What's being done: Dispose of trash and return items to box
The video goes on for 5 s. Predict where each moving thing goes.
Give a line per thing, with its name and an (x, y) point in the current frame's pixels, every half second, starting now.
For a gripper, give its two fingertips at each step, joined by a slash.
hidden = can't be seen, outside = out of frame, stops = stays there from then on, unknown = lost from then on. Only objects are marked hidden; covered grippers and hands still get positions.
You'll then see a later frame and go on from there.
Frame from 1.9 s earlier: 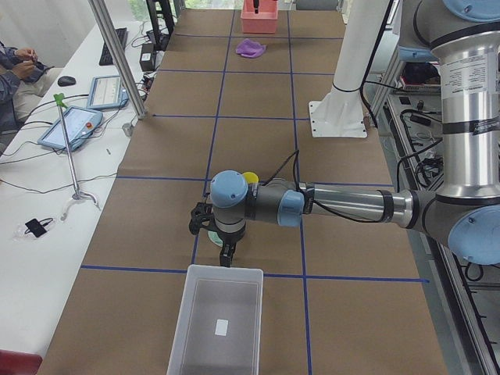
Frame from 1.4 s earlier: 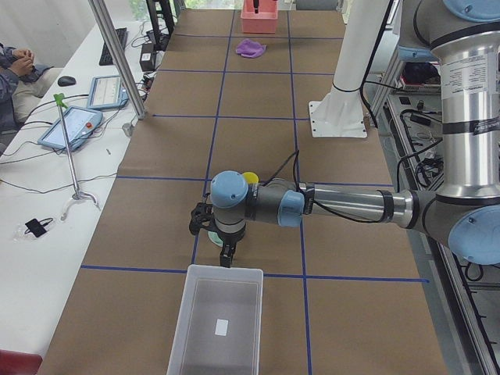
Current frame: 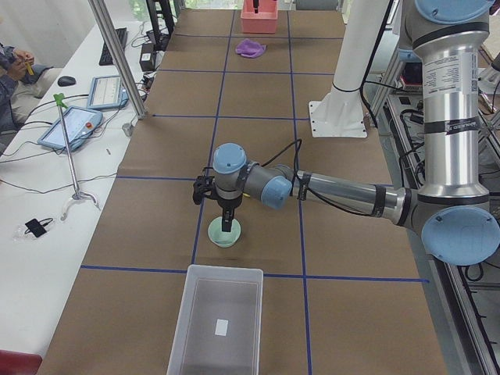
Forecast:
yellow cup: (249, 184) (249, 184) (249, 184) (248, 182) (245, 180) (243, 177) (234, 208) (222, 250) (214, 284) (213, 296) (207, 300)
robot's left gripper: (227, 230)/(231, 207) (237, 203)/(240, 185) (243, 197)/(245, 180) (244, 196)/(245, 183) (245, 193)/(245, 186) (244, 184)/(244, 183) (222, 209)/(222, 208) (206, 262)/(206, 262) (207, 293)/(208, 292) (208, 305)/(208, 304) (204, 306)/(204, 305)
robot's right gripper: (257, 16)/(257, 9) (256, 16)/(257, 9) (256, 16)/(257, 9) (257, 16)/(257, 9) (257, 16)/(257, 9) (257, 16)/(257, 10) (253, 16)/(254, 10) (246, 20)/(248, 14) (243, 29)/(245, 23) (244, 34)/(245, 28) (243, 40)/(245, 34)

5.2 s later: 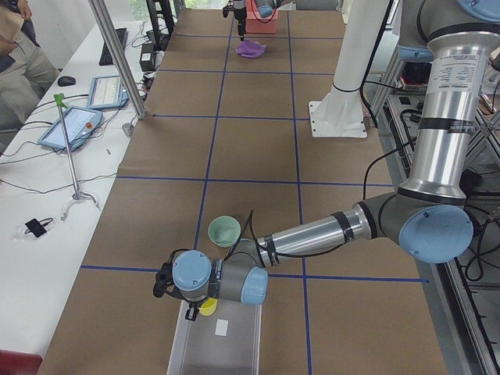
light green bowl: (224, 231) (224, 231) (224, 231) (224, 231) (224, 231) (224, 231) (224, 231) (224, 231) (224, 231) (224, 229) (225, 216)
purple cloth: (250, 48) (250, 48) (250, 47) (248, 32) (247, 16) (252, 1) (262, 4) (263, 8) (263, 12) stops
robot's left gripper: (198, 305)/(201, 297) (188, 302)/(197, 273) (187, 287)/(195, 258) (186, 262)/(191, 234) (199, 222)/(201, 197) (205, 218)/(207, 195) (210, 222)/(212, 201) (217, 224)/(219, 205) (222, 228)/(223, 211) (224, 221)/(224, 219) (225, 204)/(225, 204)
robot's right gripper: (243, 43)/(244, 37) (244, 47)/(246, 41) (247, 46)/(248, 44) (245, 36)/(245, 36) (245, 8)/(245, 8) outside outside (264, 1)/outside (261, 0)/outside stops

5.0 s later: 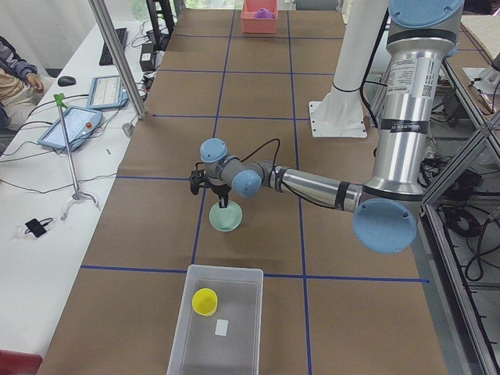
light green bowl: (226, 216) (212, 222) (205, 259) (198, 300) (200, 334) (211, 351) (217, 352) (222, 352) (224, 349) (226, 346) (226, 345)
robot's left gripper: (225, 206)/(225, 205) (216, 207)/(216, 206) (201, 249)/(202, 249) (201, 286)/(201, 285) (208, 322)/(209, 321) (221, 334)/(221, 333) (226, 336)/(226, 335) (226, 332)/(226, 331) (228, 331)/(228, 330) (223, 334)/(226, 319) (208, 299)/(214, 271)
robot's right gripper: outside outside (250, 2)/outside (247, 5)/outside stops

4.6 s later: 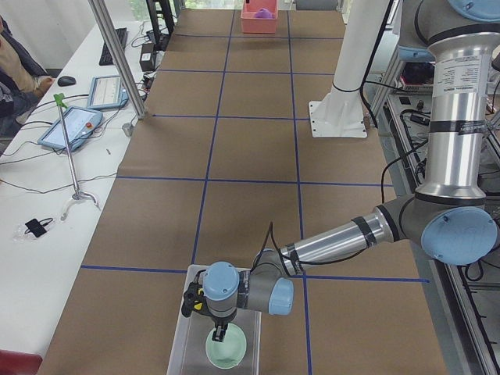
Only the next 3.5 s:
robot's left gripper: (222, 333)/(226, 316) (207, 292)/(213, 264) (209, 241)/(214, 217) (210, 235)/(217, 211) (215, 240)/(222, 216) (219, 244)/(226, 220) (220, 247)/(227, 223) (219, 249)/(226, 224)

